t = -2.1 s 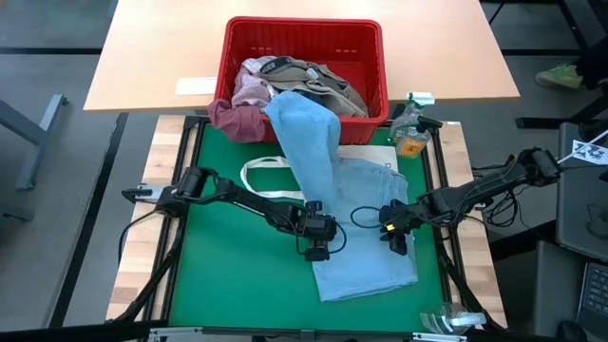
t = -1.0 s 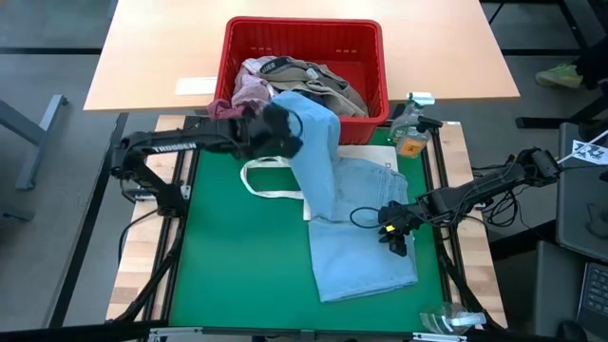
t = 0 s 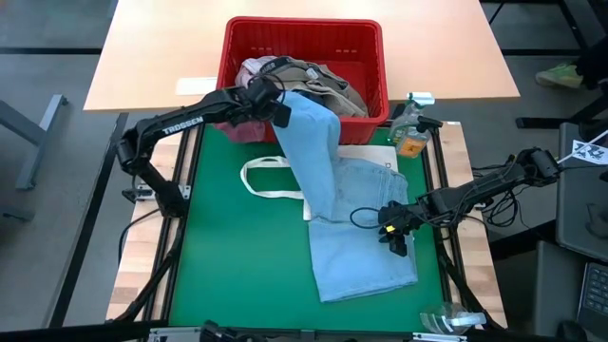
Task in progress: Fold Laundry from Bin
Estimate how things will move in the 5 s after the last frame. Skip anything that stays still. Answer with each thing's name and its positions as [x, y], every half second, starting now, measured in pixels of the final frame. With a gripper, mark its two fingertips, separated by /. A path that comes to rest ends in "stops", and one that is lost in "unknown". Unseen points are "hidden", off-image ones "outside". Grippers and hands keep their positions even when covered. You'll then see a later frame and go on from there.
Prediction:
light blue jeans: [348, 207] [348, 206] [348, 205] [348, 210] [348, 218] [351, 225] [358, 242] stops
robot's left gripper: [268, 107]/[275, 110] [279, 105]/[280, 105] [284, 105]/[284, 106] [277, 136]/[277, 137] [272, 170]/[272, 170] [273, 203]/[274, 204] [302, 234]/[303, 239] [306, 202]/[310, 210] [301, 178]/[306, 182] stops
robot's right gripper: [379, 241]/[380, 234] [378, 239]/[379, 232] [365, 224]/[366, 216] [382, 213]/[386, 207] [390, 224]/[394, 218] [390, 225]/[394, 219] [390, 225]/[394, 219] [386, 227]/[389, 220] [378, 227]/[380, 219] stops

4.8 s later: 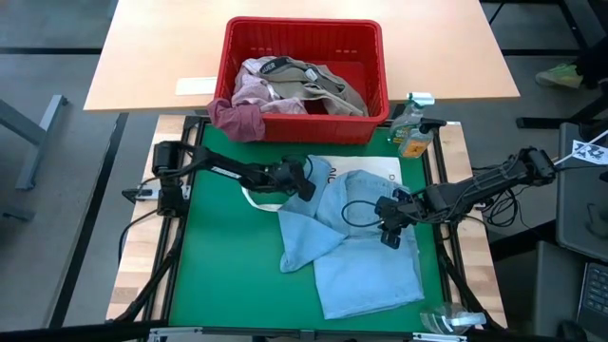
robot's left gripper: [301, 177]/[306, 180] [301, 179]/[306, 182] [306, 180]/[306, 180] [314, 183]/[314, 183] [318, 196]/[318, 196] stops
robot's right gripper: [378, 227]/[381, 219] [378, 227]/[381, 219] [377, 230]/[379, 223] [352, 200]/[356, 192] [340, 182]/[344, 177] [325, 184]/[329, 179] [316, 187]/[320, 182] [313, 191]/[316, 186] [310, 193]/[314, 188] [311, 192]/[315, 187] [315, 193]/[319, 188]

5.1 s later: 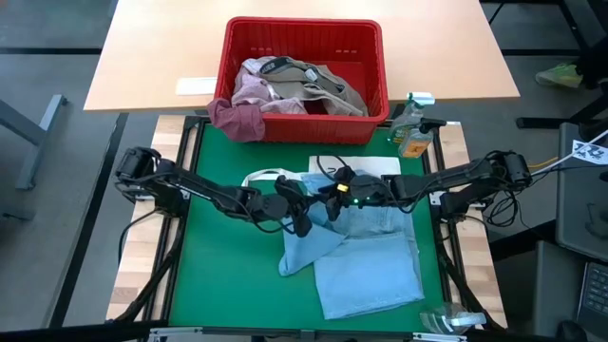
robot's left gripper: [317, 200]/[317, 200] [319, 201]/[319, 201] [318, 195]/[320, 200] [311, 186]/[315, 196] [321, 188]/[323, 196] [328, 192]/[329, 201] [325, 192]/[325, 198] [322, 199]/[323, 202] [323, 206]/[323, 209] stops
robot's right gripper: [315, 194]/[319, 189] [317, 193]/[318, 193] [319, 193]/[319, 193] [340, 213]/[340, 213] [358, 228]/[358, 228] [362, 224]/[362, 224] [360, 226]/[362, 223] [356, 235]/[362, 227] [357, 201]/[365, 195] [354, 196]/[362, 191] [354, 215]/[359, 210]

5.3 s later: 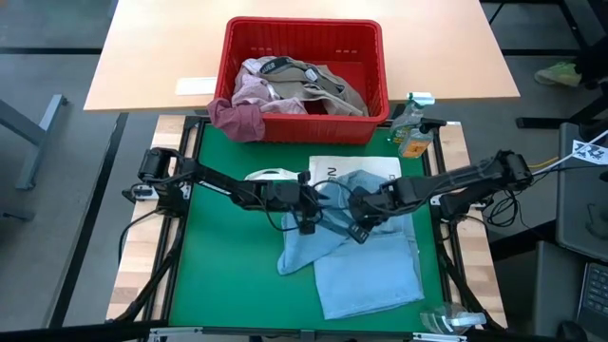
light blue jeans: [355, 246] [355, 246] [355, 246] [355, 245] [350, 239] [343, 232] [336, 225] [328, 218] stops
robot's left gripper: [331, 198]/[331, 205] [331, 179]/[333, 190] [333, 183]/[335, 192] [337, 188]/[338, 190] [312, 170]/[312, 171] [248, 143]/[248, 143] [217, 130]/[217, 130] stops
robot's right gripper: [356, 224]/[357, 223] [356, 229]/[357, 228] [356, 229]/[357, 228] [356, 228]/[356, 227] [345, 194]/[345, 194] [305, 134]/[305, 134] [283, 85]/[283, 84] [269, 91]/[270, 90] [268, 97]/[268, 96] [276, 94]/[281, 84] [328, 146]/[331, 138]

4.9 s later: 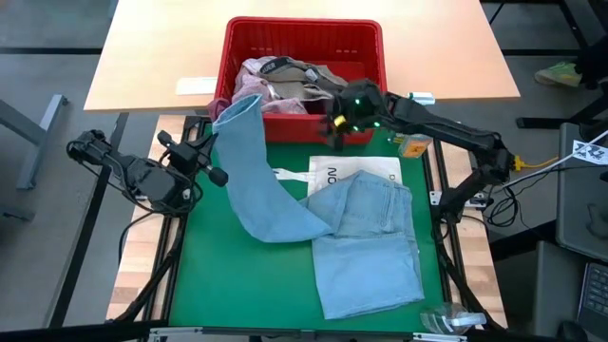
robot's right gripper: [315, 130]/[318, 121] [355, 193]/[355, 184] [343, 222]/[340, 213] [334, 231]/[331, 221] [327, 230]/[326, 224] [292, 171]/[292, 171] [298, 156]/[298, 154] [298, 156]/[301, 147] [280, 153]/[282, 141] [265, 162]/[268, 147] [256, 157]/[261, 144]

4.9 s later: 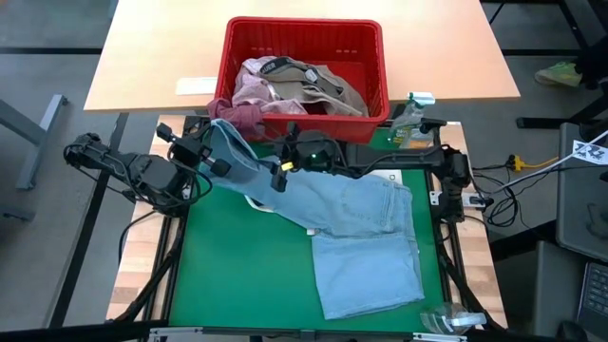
robot's left gripper: [215, 123]/[215, 123] [215, 123]/[215, 123] [231, 134]/[232, 135] [284, 179]/[285, 179] [314, 209]/[314, 209] [317, 219]/[317, 222] [317, 214]/[319, 223] [278, 188]/[282, 193] [244, 181]/[249, 184] [230, 178]/[235, 181] [221, 181]/[228, 185]
robot's right gripper: [257, 157]/[262, 143] [256, 158]/[260, 146] [273, 131]/[273, 130] [310, 140]/[310, 139] [333, 165]/[332, 164] [339, 174]/[339, 173] [339, 172]/[339, 171] [345, 176]/[344, 167] [348, 175]/[347, 165] stops

